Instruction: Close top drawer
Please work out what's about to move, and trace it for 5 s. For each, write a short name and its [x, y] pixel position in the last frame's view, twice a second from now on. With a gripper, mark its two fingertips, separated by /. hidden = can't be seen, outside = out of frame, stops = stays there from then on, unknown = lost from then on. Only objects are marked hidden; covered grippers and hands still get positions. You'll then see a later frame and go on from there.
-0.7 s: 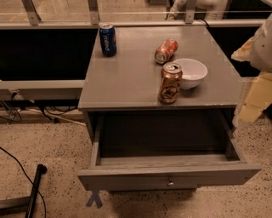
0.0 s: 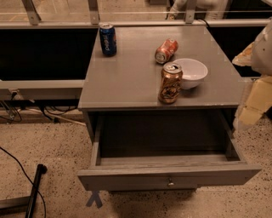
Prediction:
robot gripper: [232, 62]/[236, 129] [224, 84]/[223, 164] [222, 102]/[217, 185] [223, 119]/[214, 198] [224, 135]/[211, 211] [228, 159]/[219, 216] [227, 167]/[218, 216] [214, 177]/[211, 216] [204, 189]/[204, 211] [197, 196]/[198, 201] [192, 189]/[192, 193]

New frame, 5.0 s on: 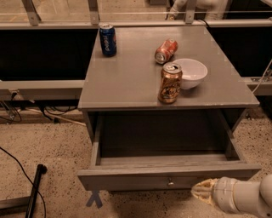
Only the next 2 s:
gray wooden drawer: [167, 149] [166, 143] [165, 137] [164, 131] [162, 124]
robot gripper: [192, 189]/[192, 193] [187, 178]/[187, 182] [182, 167]/[183, 171] [178, 156]/[178, 161] [173, 146]/[173, 150]

